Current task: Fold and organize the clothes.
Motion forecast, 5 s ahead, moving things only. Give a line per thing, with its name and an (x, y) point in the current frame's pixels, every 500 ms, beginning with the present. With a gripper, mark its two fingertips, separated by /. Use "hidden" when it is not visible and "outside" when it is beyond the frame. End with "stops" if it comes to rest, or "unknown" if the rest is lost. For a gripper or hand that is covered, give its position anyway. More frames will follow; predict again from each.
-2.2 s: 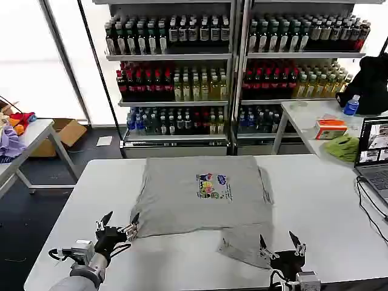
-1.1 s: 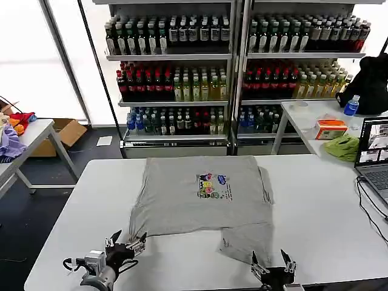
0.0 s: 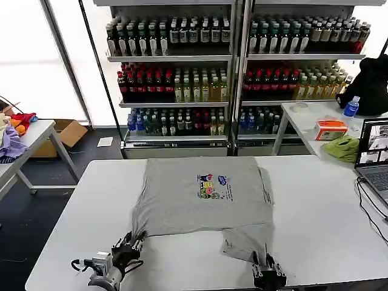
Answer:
gray printed shirt: (206, 199) (206, 198) (205, 190) (204, 182) stops
robot's left gripper: (142, 236)/(142, 236) (144, 226)/(144, 226) (140, 202)/(140, 202) (147, 186)/(147, 186) (148, 182)/(148, 182) (139, 182)/(156, 180) (134, 181)/(152, 180) (135, 188)/(154, 188) (134, 195)/(152, 194) (142, 199)/(142, 199) (147, 202)/(147, 202)
robot's right gripper: (260, 257)/(260, 257) (261, 239)/(261, 239) (261, 209)/(261, 209) (257, 179)/(257, 179) (251, 167)/(251, 167) (237, 166)/(256, 165) (243, 163)/(262, 165) (259, 181)/(280, 182) (261, 193)/(281, 193) (269, 201)/(269, 201) (269, 203)/(269, 203)

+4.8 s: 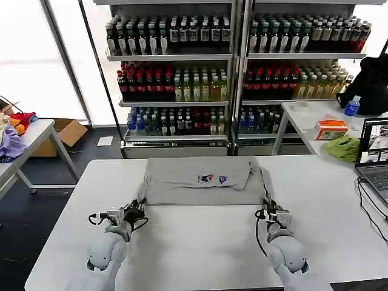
gray printed shirt: (204, 181) (206, 183) (205, 193) (205, 212) (206, 226) (204, 230) stops
robot's left gripper: (144, 202)/(144, 202) (144, 201)/(144, 201) (132, 215)/(132, 215) (124, 246)/(124, 246) (112, 252)/(136, 253) (112, 244)/(136, 246) (120, 202)/(142, 206) (135, 178)/(154, 182) (130, 179)/(147, 182) (133, 185)/(150, 188) (137, 187)/(154, 189)
robot's right gripper: (268, 203)/(268, 203) (271, 199)/(271, 199) (276, 208)/(276, 208) (283, 239)/(283, 239) (272, 252)/(299, 252) (281, 240)/(309, 242) (281, 194)/(306, 193) (260, 166)/(280, 161) (247, 160)/(265, 155) (239, 163)/(256, 159) (238, 170)/(254, 166)

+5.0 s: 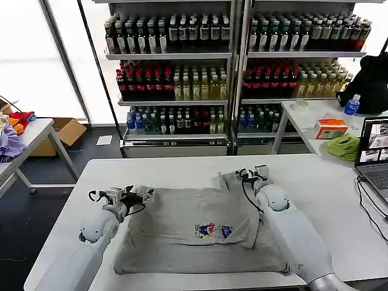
gray printed shirt: (204, 230) (204, 230) (204, 230) (204, 229) (204, 229) (204, 234) (203, 242) stops
robot's left gripper: (137, 187)/(154, 189) (147, 192)/(147, 192) (149, 192)/(149, 192) (146, 184)/(146, 184) (144, 185)/(145, 185) (144, 203)/(144, 203) (140, 218)/(140, 218) (135, 222)/(147, 225) (130, 225)/(149, 231) (126, 215)/(146, 220) (129, 225)/(149, 227)
robot's right gripper: (238, 170)/(254, 166) (246, 176)/(246, 176) (244, 179)/(244, 179) (245, 171)/(245, 171) (250, 162)/(250, 162) (259, 185)/(259, 185) (266, 218)/(266, 218) (265, 231)/(265, 231) (258, 234)/(279, 230) (266, 217)/(289, 214) (271, 201)/(296, 199)

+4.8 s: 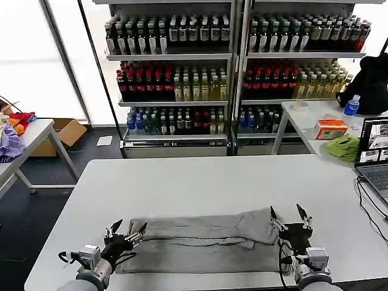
gray printed shirt: (203, 244) (203, 244) (204, 244) (192, 243) (167, 241) (150, 239) (133, 236) (123, 234) (124, 235) stops
robot's left gripper: (126, 220)/(147, 223) (130, 230)/(150, 230) (142, 235)/(142, 235) (138, 234)/(138, 234) (73, 222)/(73, 222) (21, 204)/(21, 204) (96, 210)/(96, 210) (131, 212)/(131, 212) (141, 214)/(141, 214) (150, 218)/(150, 218) (149, 217)/(169, 218)
robot's right gripper: (271, 206)/(295, 203) (271, 198)/(295, 196) (270, 194)/(295, 191) (271, 189)/(296, 187) (268, 184)/(293, 182) (267, 183)/(291, 182) (269, 187)/(294, 186) (262, 191)/(287, 190) (258, 193)/(282, 191) (257, 195)/(281, 193) (257, 196)/(281, 194)

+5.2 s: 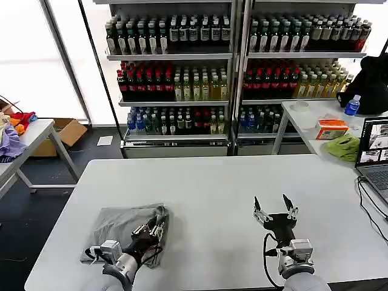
gray printed shirt: (127, 236) (129, 236) (129, 236) (129, 236) (125, 235) (122, 235) (119, 234) (70, 223) (84, 219) (142, 219) (155, 225)
robot's left gripper: (153, 217)/(172, 218) (136, 206)/(155, 204) (97, 215)/(118, 213) (89, 225)/(111, 223) (105, 230)/(105, 230) (110, 230)/(110, 230) (98, 226)/(98, 226) (39, 208)/(39, 208) (76, 198)/(76, 198) (153, 208)/(158, 208) (181, 202)/(201, 204)
robot's right gripper: (256, 196)/(280, 193) (252, 193)/(275, 190) (249, 188)/(272, 185) (249, 188)/(272, 185) (249, 190)/(271, 187) (250, 190)/(273, 187) (251, 189)/(274, 186) (251, 189)/(274, 186) (254, 191)/(278, 189) (258, 199)/(282, 198) (256, 202)/(279, 201)

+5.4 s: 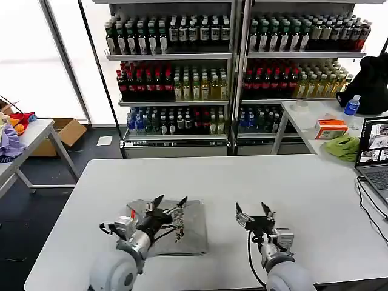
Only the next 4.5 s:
gray printed shirt: (165, 229) (165, 229) (165, 229) (166, 228) (173, 227) (203, 220) (216, 217) stops
robot's left gripper: (172, 196)/(191, 198) (134, 197)/(154, 198) (114, 201)/(135, 201) (113, 204)/(134, 204) (115, 205)/(136, 205) (117, 204)/(138, 203) (120, 204)/(141, 204) (121, 207)/(142, 206) (118, 205)/(139, 205) (110, 198)/(132, 197)
robot's right gripper: (241, 202)/(263, 201) (204, 210)/(224, 208) (189, 221)/(204, 219) (194, 226)/(198, 225) (200, 226)/(200, 226) (232, 215)/(232, 215) (242, 207)/(262, 204) (228, 199)/(248, 195) (226, 208)/(245, 207) (245, 193)/(266, 191)

